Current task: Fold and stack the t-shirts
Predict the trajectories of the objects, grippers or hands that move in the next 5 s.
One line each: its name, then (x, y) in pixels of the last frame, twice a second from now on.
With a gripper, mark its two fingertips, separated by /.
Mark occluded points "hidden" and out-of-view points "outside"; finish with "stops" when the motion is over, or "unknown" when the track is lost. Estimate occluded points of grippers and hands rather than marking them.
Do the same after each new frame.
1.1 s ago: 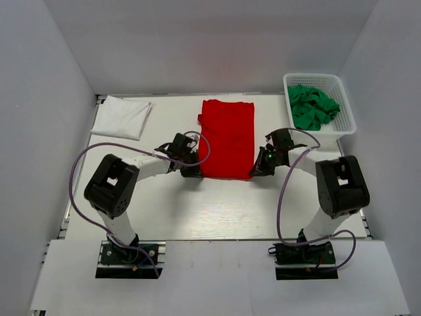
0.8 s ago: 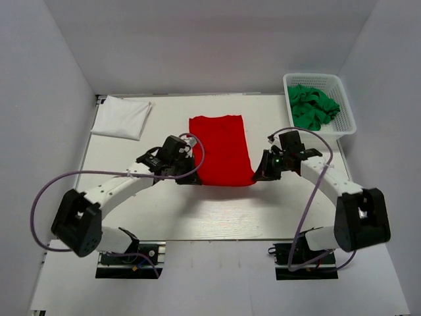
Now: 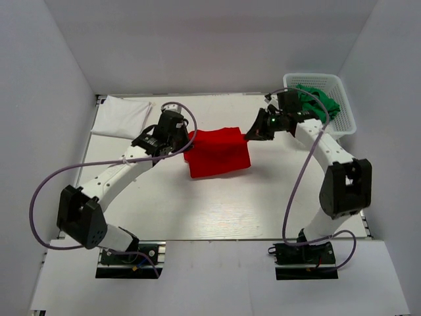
red t-shirt: (218, 152) (216, 147) (215, 145) (215, 145) (215, 145) (215, 145) (215, 145) (218, 144) (210, 141) (178, 124) (150, 113)
robot's left gripper: (191, 144)/(191, 144) (189, 130)/(189, 130) (183, 125)/(201, 120) (194, 128)/(210, 123) (196, 142)/(211, 136) (191, 132)/(207, 126) (184, 148)/(200, 142) (196, 148)/(199, 147) (192, 135)/(192, 135) (164, 108)/(164, 108) (141, 96)/(141, 96)
robot's right gripper: (244, 138)/(244, 138) (238, 123)/(238, 123) (234, 115)/(246, 123) (227, 131)/(238, 135) (226, 154)/(234, 161) (230, 141)/(239, 143) (233, 142)/(243, 145) (234, 141)/(245, 144) (238, 141)/(250, 143) (241, 141)/(254, 144) (242, 138)/(256, 141)

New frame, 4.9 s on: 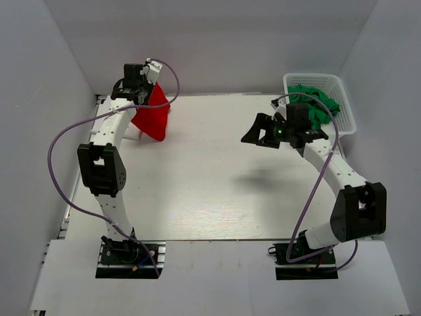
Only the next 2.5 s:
red t-shirt: (151, 115) (141, 107) (132, 108) (129, 116) (123, 117) (122, 117)
robot's left gripper: (144, 96)/(144, 96) (131, 91)/(131, 91) (115, 92)/(115, 92) (106, 101)/(110, 102) (96, 96)/(117, 96) (180, 125)/(200, 127)
robot's right gripper: (242, 139)/(256, 143) (242, 137)/(256, 141) (242, 137)/(257, 141) (241, 134)/(255, 140) (240, 132)/(254, 138) (249, 152)/(264, 157)

